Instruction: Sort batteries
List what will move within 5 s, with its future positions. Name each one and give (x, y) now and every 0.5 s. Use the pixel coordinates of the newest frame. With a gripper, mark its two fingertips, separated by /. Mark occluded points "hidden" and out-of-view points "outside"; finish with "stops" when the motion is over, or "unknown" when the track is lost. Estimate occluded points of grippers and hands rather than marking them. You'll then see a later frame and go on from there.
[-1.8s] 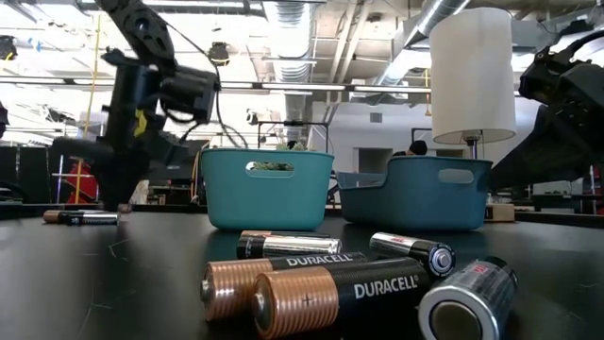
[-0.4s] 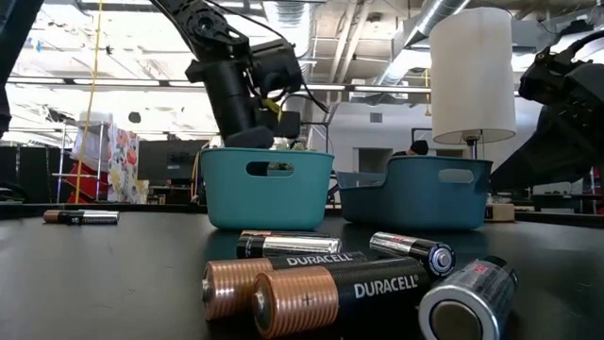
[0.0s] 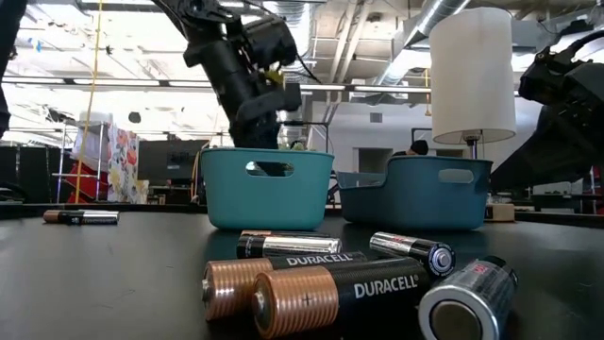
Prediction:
silver and black battery: (98, 215) (98, 215) (98, 215) (98, 215) (98, 215) (100, 215) (106, 207) (196, 119) (314, 114) hidden hidden
left gripper: (277, 183)/(282, 178) (217, 126)/(221, 122) (158, 148)/(164, 145) (100, 199)/(108, 197) (80, 218)/(94, 215) (84, 219)/(91, 217) (92, 211)/(99, 209) (189, 124)/(194, 120) (321, 130)/(326, 126) (399, 197)/(403, 193) (403, 201)/(404, 196)
right gripper: (490, 189)/(489, 178) (490, 189)/(489, 178) (490, 189)/(489, 178) (490, 189)/(489, 178) (490, 189)/(489, 178) (490, 189)/(489, 178) (490, 189)/(489, 178) (486, 190)/(485, 179) (479, 191)/(479, 180) (483, 192)/(482, 181) (474, 191)/(473, 180)

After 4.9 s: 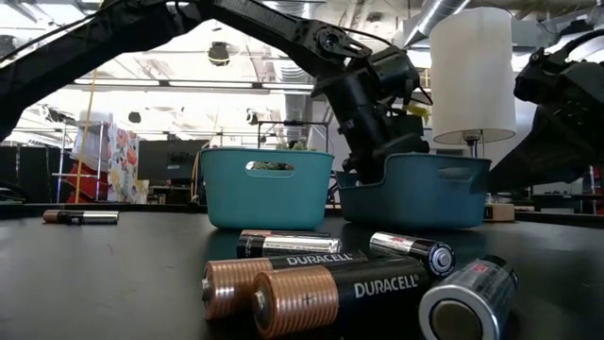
left gripper: (409, 210)/(410, 205) (366, 144)/(370, 139) (326, 93)/(332, 88) (274, 100)/(279, 97) (159, 141)/(164, 139) (80, 182)/(91, 178) (49, 218)/(68, 214) (50, 224)/(61, 219) (51, 216)/(60, 212) (133, 194)/(141, 191) (246, 172)/(252, 169)
right gripper: (474, 191)/(473, 180) (473, 190)/(473, 180) (473, 190)/(473, 180) (487, 187)/(488, 176) (494, 184)/(496, 171) (492, 184)/(492, 171) (490, 186)/(489, 174) stops

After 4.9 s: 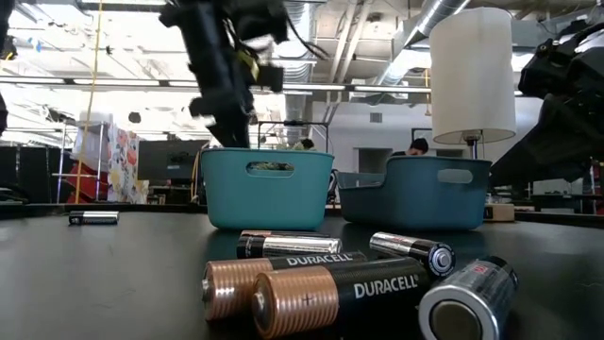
silver and black battery: (93, 218) (93, 218) (93, 218) (93, 218) (93, 218) (93, 218) (92, 218) (92, 218) (109, 207) (206, 131) hidden
left gripper: (243, 168)/(249, 165) (256, 188)/(261, 185) (265, 204)/(271, 201) (264, 195)/(271, 190) (247, 134)/(253, 129) (148, 149)/(153, 144) (115, 192)/(121, 186) (89, 227)/(96, 220) (107, 211)/(113, 207) (205, 131)/(210, 128) (330, 147)/(335, 144)

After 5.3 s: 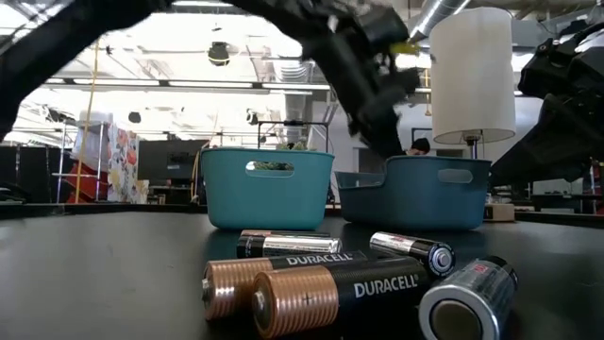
left gripper: (400, 169)/(405, 165) (411, 205)/(415, 202) (400, 187)/(403, 181) (358, 149)/(364, 143) (267, 128)/(272, 119) (152, 127)/(158, 114) (79, 148)/(87, 138) (79, 150)/(85, 141) (76, 166)/(82, 158) outside outside
right gripper: (489, 185)/(488, 174) (489, 185)/(488, 174) (489, 185)/(488, 174) (489, 185)/(488, 174) (489, 185)/(488, 174) (489, 185)/(488, 174) (488, 185)/(487, 174) (481, 185)/(481, 174) (472, 186)/(472, 174) (468, 186)/(467, 174) (465, 187)/(464, 174)

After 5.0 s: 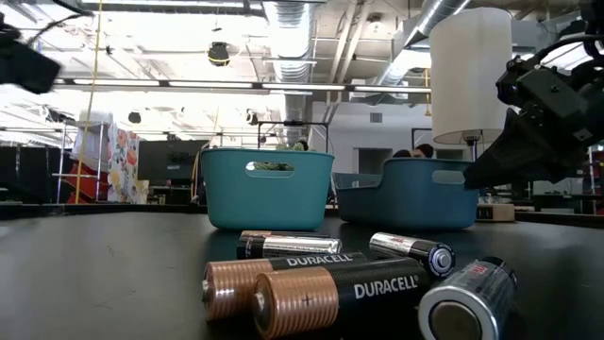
copper and black battery: hidden hidden hidden hidden hidden hidden hidden (19, 161) (169, 145) hidden hidden
left gripper: outside outside outside outside outside outside outside (30, 163)/(41, 159) (176, 145)/(186, 140) (247, 159)/(256, 154) (284, 197)/(292, 193)

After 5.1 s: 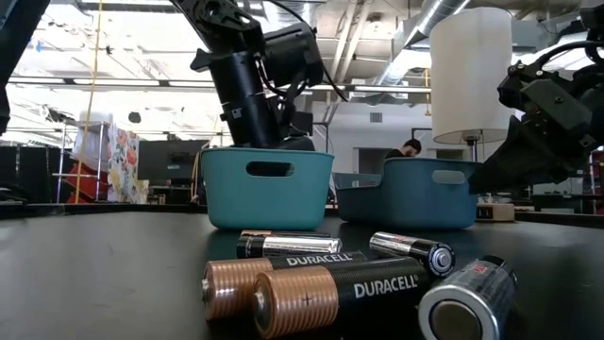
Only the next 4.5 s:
left gripper: (292, 205)/(299, 201) (246, 182)/(256, 179) (200, 160)/(214, 157) (154, 137)/(171, 135) outside outside outside outside outside outside
right gripper: (469, 193)/(468, 180) (479, 182)/(480, 168) (490, 171)/(493, 156) (500, 160)/(505, 144) (556, 175)/(566, 146) (570, 179)/(580, 144) stops

